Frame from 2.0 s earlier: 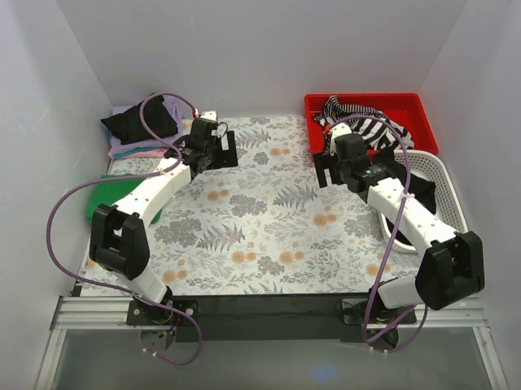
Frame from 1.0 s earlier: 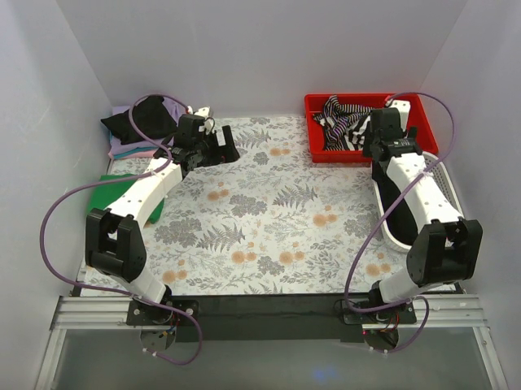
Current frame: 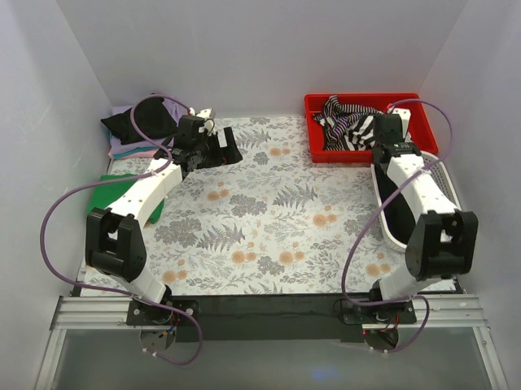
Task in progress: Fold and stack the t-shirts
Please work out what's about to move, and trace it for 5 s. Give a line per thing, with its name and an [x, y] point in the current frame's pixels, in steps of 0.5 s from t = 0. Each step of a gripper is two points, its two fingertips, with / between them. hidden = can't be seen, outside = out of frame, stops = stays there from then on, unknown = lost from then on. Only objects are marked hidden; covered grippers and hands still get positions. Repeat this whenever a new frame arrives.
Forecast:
black floral-print t-shirt: [404, 197] [397, 191] [367, 166] [290, 186] [222, 205] [249, 203] [275, 202] [268, 202] [244, 202] [227, 211] [239, 240]
robot's left gripper: [217, 161]/[242, 157] [223, 163]/[248, 159] [228, 162]/[251, 157] [216, 162]/[240, 153] [172, 147]/[196, 131] [198, 191]/[222, 181] [219, 211]/[243, 202] [240, 198]/[241, 198] [218, 128]/[220, 128] [209, 109]/[210, 110] [265, 152]/[265, 152]
robot's right gripper: [388, 160]/[388, 160] [395, 130]/[395, 130] [397, 77]/[397, 77] [280, 62]/[280, 62] [265, 131]/[265, 131] [319, 175]/[323, 173] [313, 176]/[321, 173] [315, 181]/[319, 180] [344, 163]/[345, 163] [312, 193]/[321, 190] [321, 185]/[332, 182]

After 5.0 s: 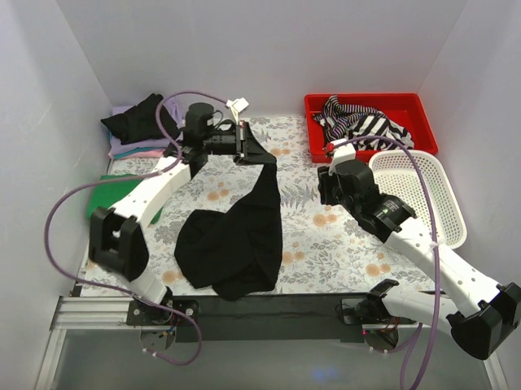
black floral-print t-shirt: [239, 241] [248, 215] [249, 202] [249, 202] [249, 202] [254, 195] [286, 207] [292, 203] [299, 206] [293, 200] [275, 157]
robot's left gripper: [276, 160]/[276, 160] [290, 118]/[291, 118] [287, 112]/[287, 112] [284, 115]/[285, 115] [281, 118]/[282, 118] [250, 113]/[251, 113] [214, 130]/[238, 125] [236, 157]/[257, 152] [264, 195]/[285, 195] [275, 205]/[277, 205] [217, 111]/[219, 111]
robot's right gripper: [319, 186]/[329, 183] [299, 220]/[308, 215] [279, 242]/[289, 235] [286, 220]/[299, 211] [300, 210]/[300, 210] [307, 156]/[307, 156] [315, 144]/[315, 144] [344, 135]/[344, 135] [361, 144]/[361, 144] [349, 155]/[349, 155] [345, 158]/[345, 158]

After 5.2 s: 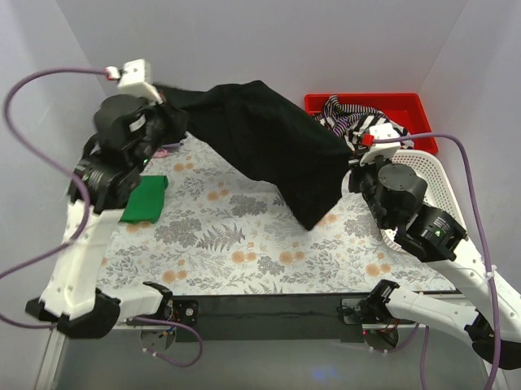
black floral-print t-shirt: [269, 142] [240, 201] [249, 197] [260, 185] [251, 139] [240, 148] [243, 206] [253, 219] stops
robot's left gripper: [186, 112]/[188, 112] [167, 144]/[169, 144] [185, 166]/[187, 166] [183, 117]/[186, 116] [187, 102]/[188, 102] [169, 69]/[170, 69] [183, 171]/[184, 170] [192, 211]/[199, 206] [160, 163]/[175, 154] [161, 177]/[177, 167] [166, 180]/[182, 172]
robot's right gripper: [351, 156]/[351, 156] [358, 156]/[358, 156] [351, 163]/[351, 163] [342, 136]/[342, 136] [313, 70]/[313, 70] [313, 91]/[313, 91] [323, 186]/[323, 186] [323, 203]/[336, 200] [301, 186]/[311, 183] [283, 162]/[292, 159] [281, 171]/[291, 168]

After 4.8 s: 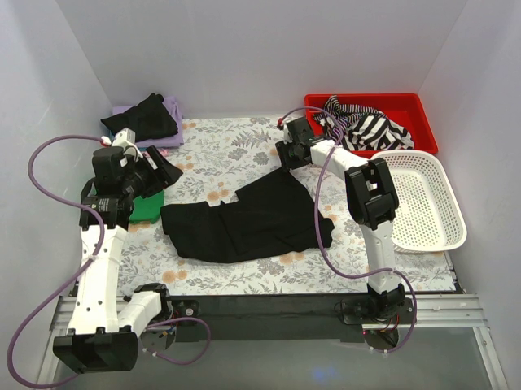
black floral-print t-shirt: [252, 223] [252, 223] [273, 216] [294, 210] [308, 210] [311, 218] [308, 219] [294, 222] [281, 228] stops
robot's left gripper: [164, 179]/[181, 170] [168, 181]/[185, 173] [177, 188]/[191, 179] [190, 191]/[202, 183] [228, 199]/[240, 192] [237, 181]/[250, 173] [248, 183]/[249, 182] [230, 210]/[233, 213] [212, 216]/[229, 211] [210, 206]/[226, 200] [219, 196]/[234, 190]
robot's right gripper: [283, 169]/[293, 166] [281, 175]/[288, 173] [290, 163]/[290, 163] [340, 176]/[340, 176] [332, 175]/[332, 175] [326, 181]/[326, 181] [325, 182]/[325, 182] [328, 180]/[328, 180] [328, 179]/[328, 179] [331, 175]/[331, 175] [326, 179]/[326, 179]

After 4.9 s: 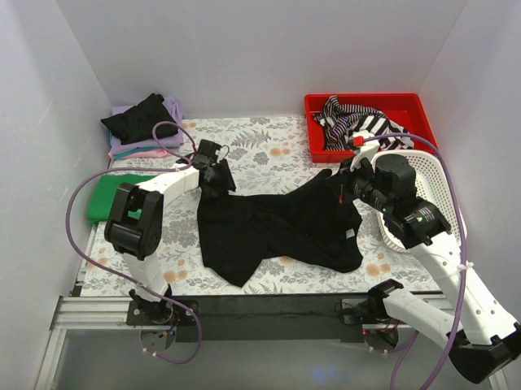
black floral-print t-shirt: [281, 228] [281, 228] [281, 228] [286, 212] [271, 198] [248, 211] [246, 225] [260, 238] [260, 251] [264, 252] [252, 227]
robot's left gripper: [219, 196]/[234, 190] [221, 198]/[231, 196] [221, 197]/[223, 197] [210, 161]/[211, 160] [139, 155]/[142, 154] [48, 172]/[50, 171] [28, 195]/[30, 195] [12, 225]/[13, 227] [135, 167]/[137, 167] [201, 173]/[203, 172] [173, 141]/[175, 140]
robot's right gripper: [326, 179]/[326, 179] [324, 178]/[324, 178] [323, 179]/[323, 179] [339, 166]/[339, 166] [383, 148]/[383, 148] [443, 153]/[443, 153] [466, 150]/[466, 150] outside [378, 146]/[378, 146] [329, 154]/[329, 154] [317, 124]/[317, 124]

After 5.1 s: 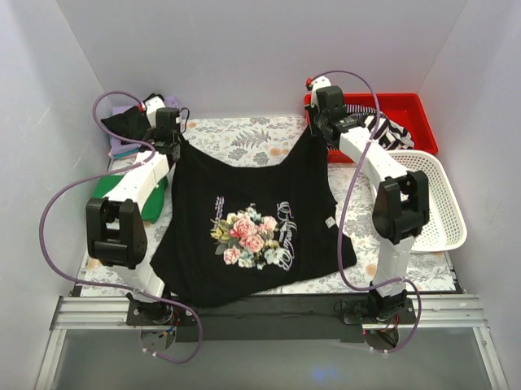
black floral-print t-shirt: [250, 223] [247, 208] [245, 212] [243, 211] [243, 217] [241, 227] stops
robot's left gripper: [173, 141]/[175, 140] [169, 145]/[171, 144] [160, 165]/[162, 164] [142, 158]/[144, 157] [157, 166]/[159, 165] [149, 215]/[150, 214] [144, 212]/[146, 210] [159, 166]/[160, 164] [163, 182]/[164, 181] [151, 217]/[172, 202] [158, 182]/[175, 169]
robot's right gripper: [317, 124]/[317, 124] [318, 125]/[318, 125] [326, 143]/[326, 143] [324, 137]/[324, 137] [318, 166]/[318, 166] [334, 197]/[334, 197] [343, 195]/[352, 195] [328, 171]/[336, 171] [324, 177]/[332, 177] [325, 176]/[333, 176] [329, 178]/[337, 178]

